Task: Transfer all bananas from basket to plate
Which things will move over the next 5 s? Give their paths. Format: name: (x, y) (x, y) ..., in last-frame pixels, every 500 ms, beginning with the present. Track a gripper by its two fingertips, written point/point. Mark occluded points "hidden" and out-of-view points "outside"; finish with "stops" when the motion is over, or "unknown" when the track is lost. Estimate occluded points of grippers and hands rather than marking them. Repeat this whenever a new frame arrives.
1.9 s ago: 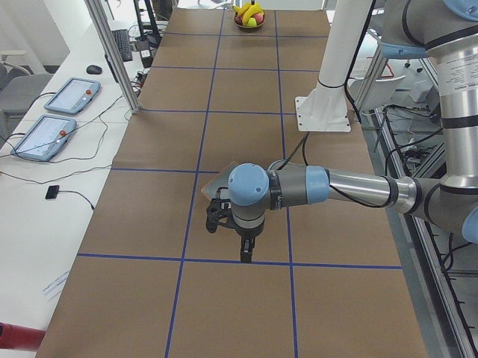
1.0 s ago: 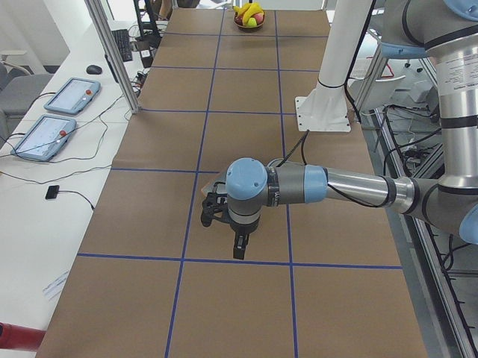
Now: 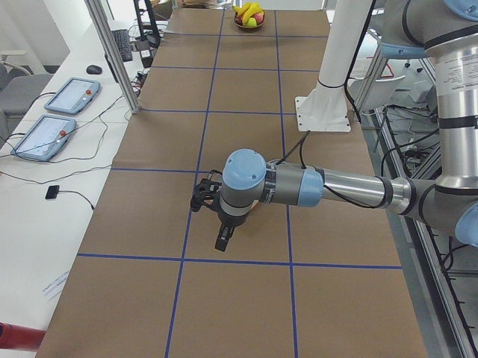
yellow banana: (246, 13) (246, 13) (246, 13) (246, 13) (246, 14) (244, 13) (241, 11) (236, 6) (227, 4) (218, 6) (214, 16)
robot's left gripper: (222, 245)/(233, 219) (222, 246)/(233, 220) (222, 246)/(233, 220) (223, 246)/(234, 220) (223, 247)/(234, 221) (223, 247)/(234, 221) (223, 247)/(234, 221) (216, 240)/(228, 214) (197, 223)/(213, 200) (184, 194)/(202, 173) (191, 150)/(204, 130)
robot's right gripper: (243, 0)/outside (246, 6)/(238, 1) (246, 14)/(239, 10) (251, 16)/(244, 12) (252, 17)/(246, 13) (251, 17)/(247, 15) (246, 15)/(243, 13) (235, 9)/(232, 7) (223, 3)/(223, 1) (212, 6)/(213, 4) (207, 15)/(209, 14)

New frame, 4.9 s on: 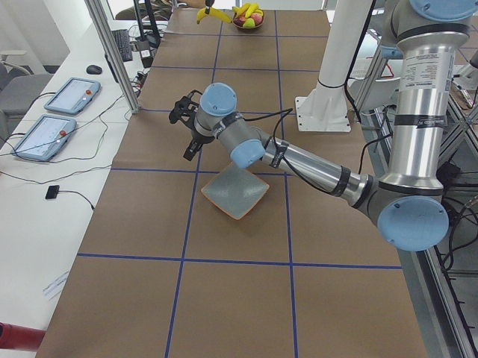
yellow banana: (214, 14) (214, 28) (217, 40) (225, 48) (232, 55) (234, 56) (235, 61) (235, 80) (235, 98) (235, 127) (235, 159)
robot's left gripper: (189, 158)/(204, 138) (199, 109)/(208, 89) (219, 79)/(224, 59) (236, 72)/(243, 52) (246, 69)/(253, 50) (247, 68)/(254, 50) (250, 62)/(254, 53) (250, 69)/(253, 60) (249, 99)/(251, 90) (250, 139)/(252, 130) (249, 168)/(251, 160)
robot's right gripper: (207, 14)/(209, 13) (205, 27)/(208, 27) (214, 40)/(216, 41) (224, 50)/(225, 51) (229, 54)/(231, 56) (231, 55)/(232, 57) (231, 54)/(233, 56) (226, 44)/(229, 50) (218, 43)/(221, 45) (213, 38)/(215, 35) (215, 26)/(214, 20)

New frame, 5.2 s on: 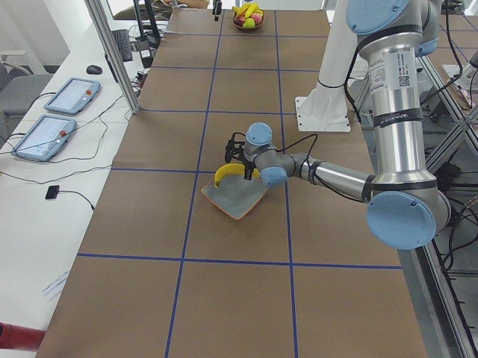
yellow banana: (235, 172) (235, 179) (235, 186) stops
yellow banana: (242, 10) (242, 10) (242, 10) (242, 10) (242, 10) (242, 10) (242, 10) (241, 9) (240, 8) (237, 5) (235, 2)
robot's left gripper: (246, 177)/(248, 168) (243, 188)/(246, 179) (233, 177)/(239, 159) (226, 166)/(233, 145) stops
robot's right gripper: (216, 21)/(214, 15) (222, 13)/(218, 6) (225, 7)/(220, 1) (236, 6)/(229, 0) (242, 9)/(235, 3) (243, 11)/(236, 5) (245, 12)/(239, 7) (246, 12)/(240, 8) (243, 12)/(239, 8) (239, 10)/(236, 7) outside

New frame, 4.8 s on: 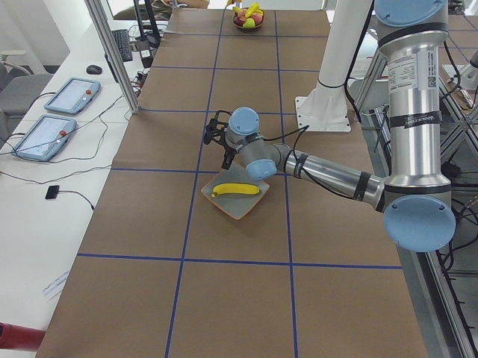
yellow banana: (235, 2) hidden hidden (214, 16) (216, 32) (222, 42) (230, 49) (234, 50) (239, 50) (243, 51) (243, 63)
robot's left gripper: (225, 164)/(233, 143) (225, 163)/(233, 143) (223, 159)/(231, 138) (221, 133)/(228, 113) (226, 98)/(232, 79) (232, 79)/(239, 60) (243, 72)/(250, 53) (250, 69)/(257, 50) (255, 66)/(262, 49) (262, 61)/(266, 53) (261, 66)/(265, 58)
robot's right gripper: (233, 4)/(230, 1) outside outside (206, 14)/(207, 11) (205, 29)/(208, 29) (214, 42)/(217, 43) (226, 48)/(228, 50) (235, 51)/(236, 54) (238, 50)/(239, 53) (238, 50)/(239, 52) (232, 39)/(233, 46)

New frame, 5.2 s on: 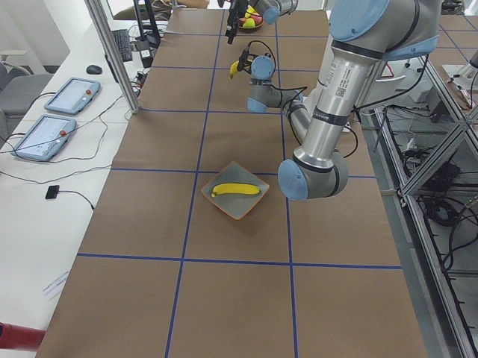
yellow banana: (243, 68) (235, 98) (236, 131) (238, 164) (238, 172) (237, 180) stops
robot's left gripper: (260, 75)/(263, 67) (251, 107)/(253, 99) (251, 145)/(254, 137) (253, 171)/(255, 163) (249, 183)/(252, 175) (244, 184)/(250, 167) (234, 167)/(241, 147) (232, 160)/(239, 140) (230, 156)/(238, 137) stops
robot's right gripper: (227, 37)/(229, 44) (215, 39)/(218, 40) (215, 35)/(217, 30) (220, 22)/(219, 16) (222, 15)/(219, 9) (222, 12)/(219, 6) (226, 9)/(221, 2) (241, 8)/(234, 2) (255, 8)/(246, 4) stops

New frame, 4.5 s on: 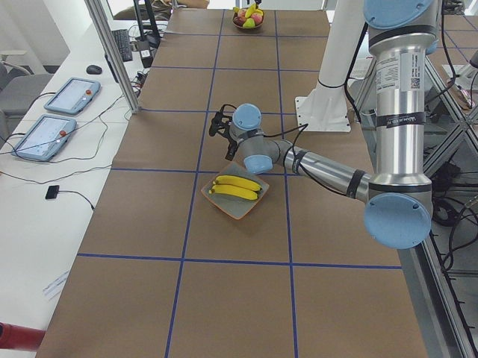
curved yellow banana: (251, 10) (250, 10) (250, 10) (249, 10) hidden hidden hidden (218, 1) (211, 14) (203, 30) (213, 41)
robot's left gripper: (229, 155)/(237, 136) (229, 155)/(237, 135) (229, 154)/(237, 135) (229, 154)/(237, 135) (229, 155)/(237, 135) (229, 154)/(237, 135) (226, 148)/(234, 128) (221, 127)/(228, 108) (221, 109)/(228, 90) (224, 87)/(231, 69) (231, 74)/(238, 55)
robot's right gripper: (257, 9)/(249, 4) (256, 9)/(249, 6) (255, 10)/(250, 8) (254, 10)/(249, 8) (250, 3)/(246, 1) outside outside outside (205, 13)/(208, 11) (201, 30)/(205, 29) (214, 45)/(216, 44)

